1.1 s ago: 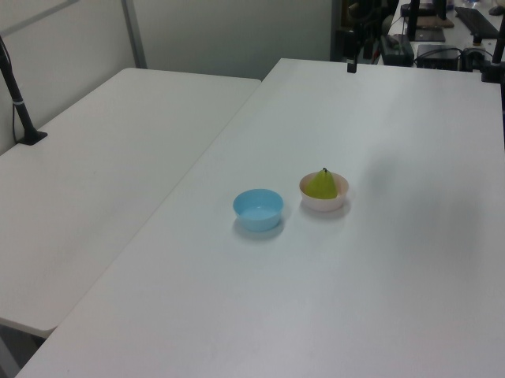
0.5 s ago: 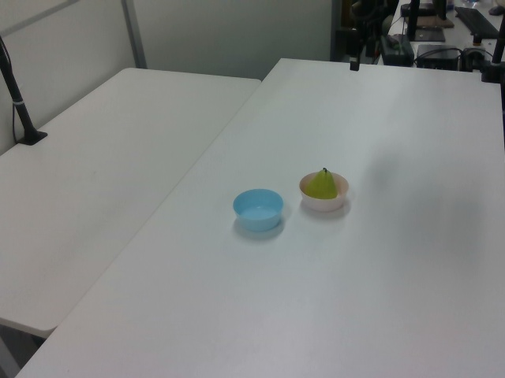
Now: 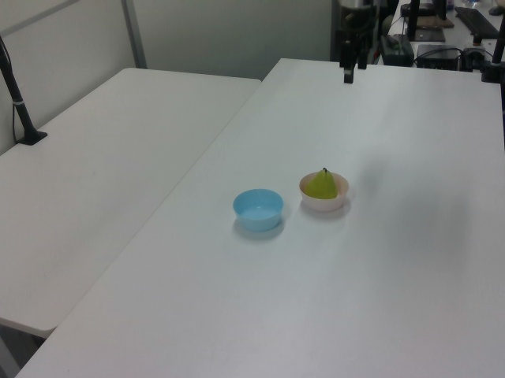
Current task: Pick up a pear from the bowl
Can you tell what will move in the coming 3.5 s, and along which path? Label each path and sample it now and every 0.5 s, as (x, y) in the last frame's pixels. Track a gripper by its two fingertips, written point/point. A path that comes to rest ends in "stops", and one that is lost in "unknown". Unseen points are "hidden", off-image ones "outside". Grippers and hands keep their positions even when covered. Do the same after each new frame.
green pear: (321, 185) (321, 185) (321, 185) (319, 183) (322, 163) (331, 138) (337, 145) (339, 150)
gripper: (363, 69)/(350, 82) (331, 121)/(325, 139) (326, 168)/(323, 189) (324, 181)/(323, 195) (324, 153)/(322, 166) (341, 121)/(337, 132) (345, 136)/(341, 146) (343, 135)/(338, 151)

